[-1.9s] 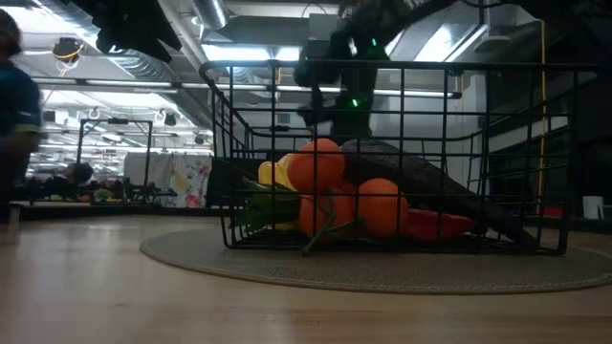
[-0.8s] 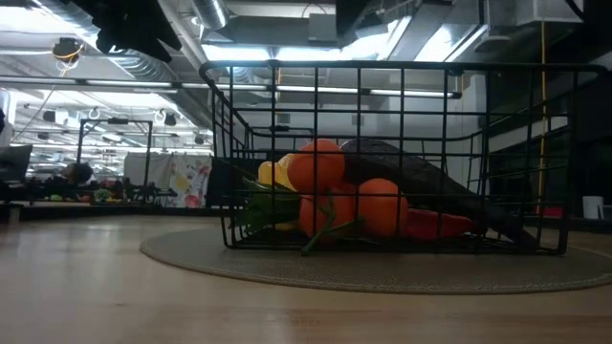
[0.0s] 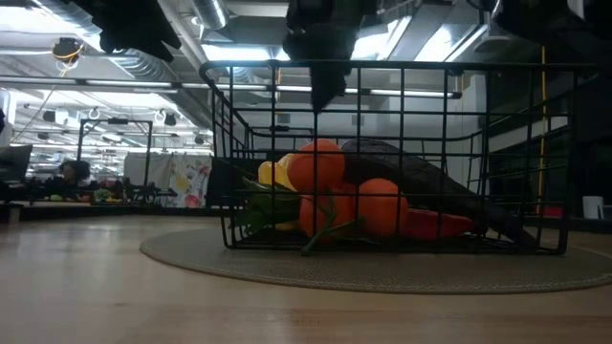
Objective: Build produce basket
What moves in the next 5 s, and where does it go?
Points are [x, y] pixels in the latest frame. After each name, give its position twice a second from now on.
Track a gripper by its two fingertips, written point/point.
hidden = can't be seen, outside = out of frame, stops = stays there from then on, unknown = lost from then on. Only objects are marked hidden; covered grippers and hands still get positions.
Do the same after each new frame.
robot's right gripper: [311, 112]/[311, 112] [339, 121]/[340, 123] [343, 115]/[342, 121] [313, 134]/[313, 137] [324, 153]/[326, 160] [368, 138]/[369, 150] [354, 100]/[352, 114] [325, 146]/[328, 158] [321, 169]/[324, 182] [319, 168]/[320, 181] [317, 178]/[318, 191]

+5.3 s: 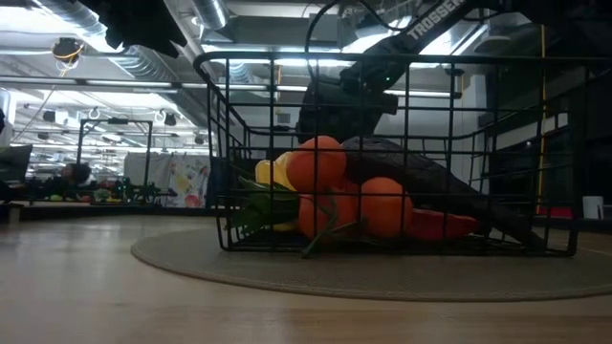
robot's right gripper: [314, 184]/[314, 197] [313, 194]/[314, 206] [309, 198]/[310, 201] [298, 185]/[298, 185] [300, 129]/[300, 129] [305, 131]/[305, 134] [304, 157]/[303, 162] [300, 154]/[294, 158] [298, 162]/[292, 164] [297, 173]/[293, 174] [292, 172]/[292, 172]

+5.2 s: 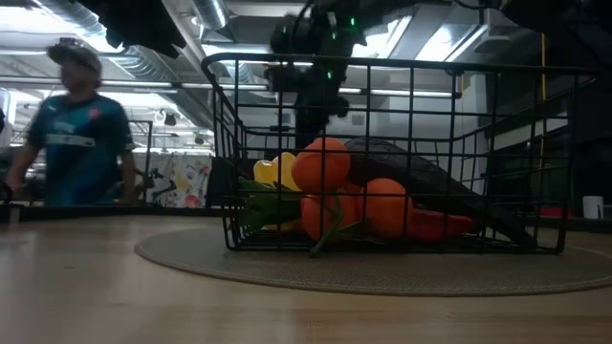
red pomegranate: hidden [345, 93] [370, 27] [402, 73] [438, 144] [445, 159] stops
robot's right gripper: [295, 159]/[295, 159] [329, 71]/[329, 71] outside outside [362, 26]/[358, 30] [368, 88]/[370, 91] [351, 149]/[355, 153] [356, 184]/[361, 186] [386, 198]/[390, 200] [430, 184]/[434, 184] [376, 171]/[381, 171]

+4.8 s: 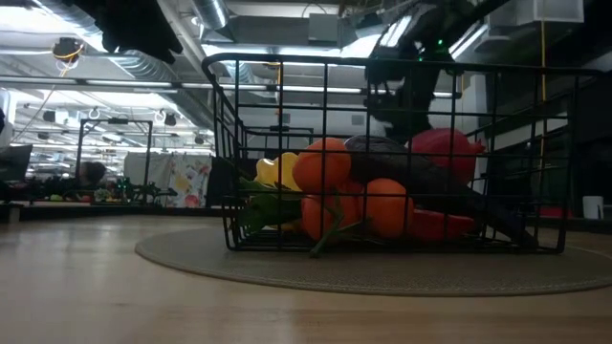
robot's right gripper: [392, 168]/[397, 168] [372, 177]/[378, 177] [366, 200]/[374, 200] [367, 202]/[376, 202] [369, 216]/[379, 215] [364, 220]/[374, 219] [366, 220]/[377, 220] [371, 219]/[381, 219] [375, 220]/[376, 220] [367, 205]/[367, 205] [355, 126]/[355, 126]

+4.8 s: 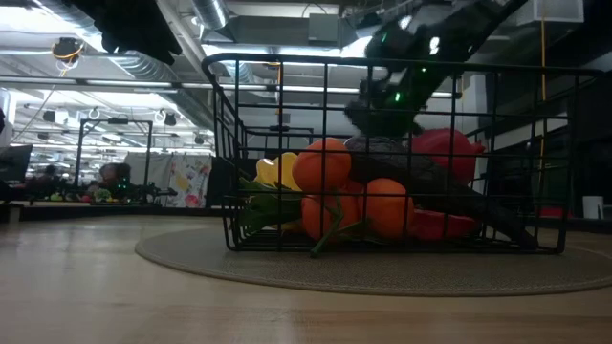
green pear: hidden hidden [365, 84] [412, 126] [459, 168] [469, 177] stops
robot's right gripper: [359, 165]/[359, 165] [357, 70]/[357, 70] [359, 22]/[359, 22] outside/[363, 0] [360, 5]/[358, 17] [332, 44]/[336, 49] [298, 134]/[301, 136] [289, 180]/[295, 177] [280, 190]/[285, 190] [268, 188]/[272, 189] [288, 194]/[291, 193]

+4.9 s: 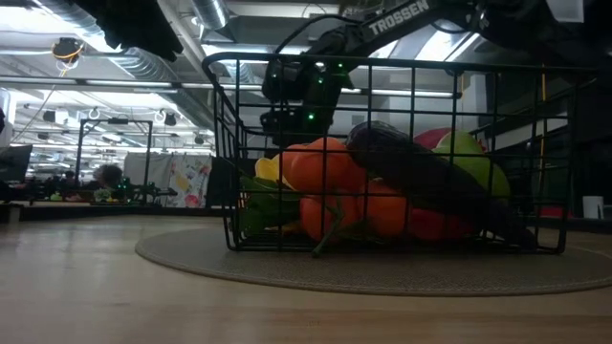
yellow lemon: hidden hidden hidden [254, 203] [251, 203] [245, 203] [233, 203] [221, 203] [220, 203] [212, 160] [241, 87]
robot's right gripper: [285, 192]/[289, 192] [285, 192]/[287, 191] [285, 197]/[289, 196] [280, 202]/[284, 200] [273, 211]/[278, 206] [270, 208]/[273, 203] [258, 217]/[261, 211] [238, 214]/[246, 210] [240, 222]/[243, 221] [232, 192]/[232, 192] [248, 106]/[248, 106]

